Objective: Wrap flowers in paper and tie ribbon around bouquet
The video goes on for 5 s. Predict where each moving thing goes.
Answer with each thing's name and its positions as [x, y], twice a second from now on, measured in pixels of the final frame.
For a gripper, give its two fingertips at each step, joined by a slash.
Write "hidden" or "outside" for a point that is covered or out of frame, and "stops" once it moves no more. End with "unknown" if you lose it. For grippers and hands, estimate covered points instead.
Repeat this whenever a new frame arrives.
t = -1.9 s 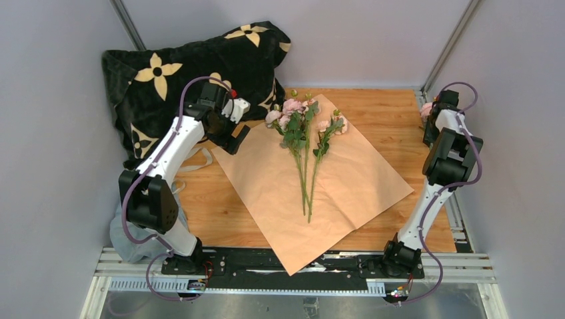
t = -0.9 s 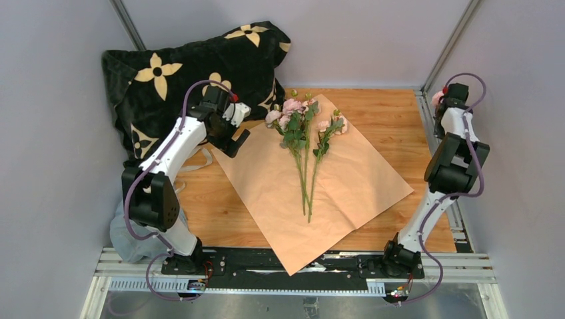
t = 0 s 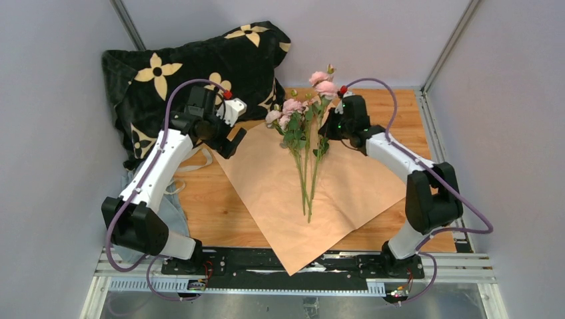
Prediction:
peach and green wrapping paper: [310, 182] [310, 182] [310, 182] [310, 182] [310, 182] [310, 180] [310, 176] [310, 173] stops
pink flower stem: [320, 119] [312, 133] [308, 138] stops
robot's left gripper: [215, 136]/[234, 152] [212, 141]/[231, 158] [222, 174]/[232, 199] [232, 204]/[231, 232] [226, 203]/[227, 230] [251, 213]/[240, 239] [281, 214]/[267, 238] [285, 218]/[280, 237] [285, 221]/[285, 221] [284, 213]/[284, 213] [286, 209]/[286, 209]
robot's right gripper: [321, 131]/[321, 131] [304, 139]/[308, 140] [294, 172]/[305, 156] [332, 252]/[318, 236] [324, 233]/[316, 225] [319, 228]/[319, 228] [320, 222]/[320, 222] [320, 219]/[320, 219] [323, 224]/[321, 212] [312, 189]/[313, 187] [322, 228]/[322, 228]

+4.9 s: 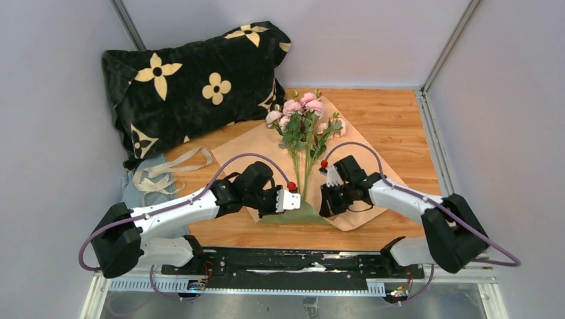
robot's left gripper: [285, 210]/[285, 210] [287, 210]/[287, 210] [287, 211]/[287, 211] [287, 212]/[287, 212] [288, 209]/[288, 209] [287, 193]/[286, 215] [251, 174]/[252, 183] [275, 216]/[276, 217] stops
robot's right gripper: [319, 217]/[319, 217] [329, 228]/[329, 228] [325, 233]/[325, 233] [332, 227]/[332, 227] [310, 218]/[318, 210] [312, 213]/[312, 213] [314, 206]/[314, 206] [312, 204]/[312, 204] [316, 198]/[320, 197] [313, 226]/[313, 226] [347, 228]/[347, 228]

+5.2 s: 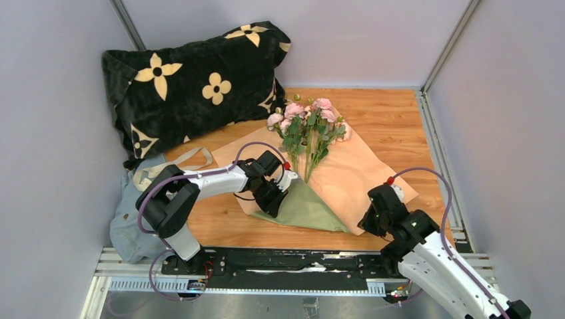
robot's left gripper: [275, 215]/[276, 215] [272, 213]/[273, 214] [271, 211]/[273, 214] [267, 203]/[274, 214] [273, 220]/[273, 220] [270, 217]/[270, 217] [270, 215]/[270, 215] [270, 214]/[270, 214] [270, 211]/[271, 214] [274, 177]/[275, 180] [272, 216]/[272, 216]
robot's right gripper: [360, 224]/[360, 224] [325, 213]/[337, 214] [328, 223]/[340, 224] [335, 227]/[343, 228] [338, 231]/[338, 231] [349, 224]/[354, 225] [323, 221]/[323, 221] [354, 225]/[354, 225] [310, 218]/[310, 218] stops

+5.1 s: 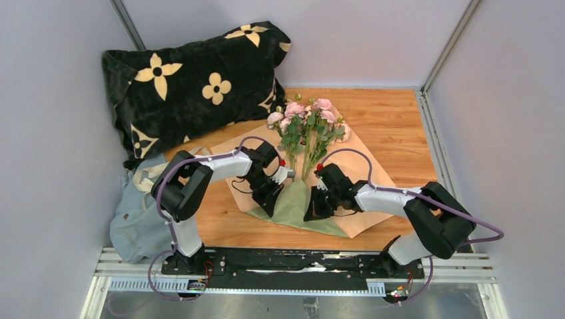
robot's left gripper: [271, 215]/[271, 215] [250, 217]/[250, 217] [237, 201]/[237, 201] [276, 209]/[276, 209] [277, 209]/[277, 209] [278, 208]/[278, 208] [293, 195]/[294, 196] [305, 200]/[306, 201] stops
robot's right gripper: [306, 219]/[306, 219] [309, 217]/[309, 217] [310, 216]/[310, 216] [312, 216]/[312, 216] [326, 231]/[335, 238] [336, 230]/[341, 239] [344, 231]/[344, 231] [339, 209]/[339, 209] [320, 204]/[334, 207] [317, 224]/[329, 236] [330, 220]/[343, 232]

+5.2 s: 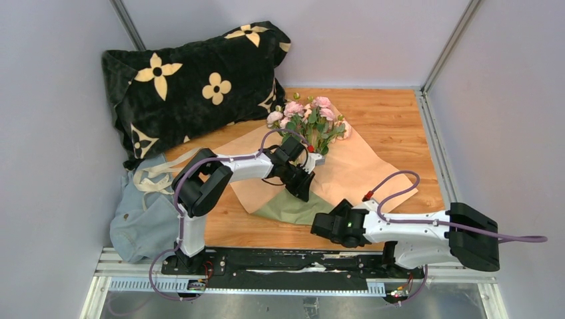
peach and green wrapping paper: [313, 169] [308, 165] [295, 156] [284, 151] [284, 150] [284, 150] [285, 150] [285, 149] [285, 149] [286, 150] [290, 154]
robot's left gripper: [307, 199]/[308, 200] [308, 199]/[308, 199] [310, 194]/[310, 194] [297, 175]/[300, 177] [267, 153]/[277, 156] [274, 173]/[283, 174] [284, 170]/[284, 170] [279, 157]/[284, 157] [279, 152]/[279, 152] [270, 161]/[270, 161] [272, 157]/[276, 159]
robot's right gripper: [330, 216]/[342, 229] [336, 215]/[336, 215] [317, 201]/[317, 201] [298, 206]/[298, 206] [295, 208]/[295, 208] [295, 207]/[295, 207] [294, 205]/[294, 205] [292, 206]/[292, 206] [290, 206]/[291, 203] [282, 203]/[289, 191] [303, 187]/[308, 185]

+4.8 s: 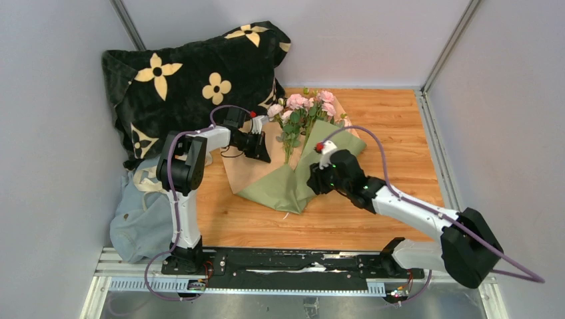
robot's left gripper: [270, 161]/[270, 161] [277, 147]/[285, 153] [290, 172]/[296, 177] [290, 186]/[290, 186] [275, 192]/[275, 192] [274, 192]/[274, 192] [273, 192]/[273, 192] [273, 192]/[273, 192] [273, 193]/[273, 193] [272, 193]/[272, 193] [267, 184]/[273, 186]
robot's right gripper: [306, 184]/[313, 180] [291, 178]/[296, 175] [296, 182]/[299, 180] [301, 179]/[306, 176] [310, 174]/[315, 172] [294, 196]/[294, 196] [330, 184]/[330, 184] [316, 172]/[316, 172] [350, 140]/[350, 140] [287, 190]/[287, 190] [288, 208]/[288, 208]

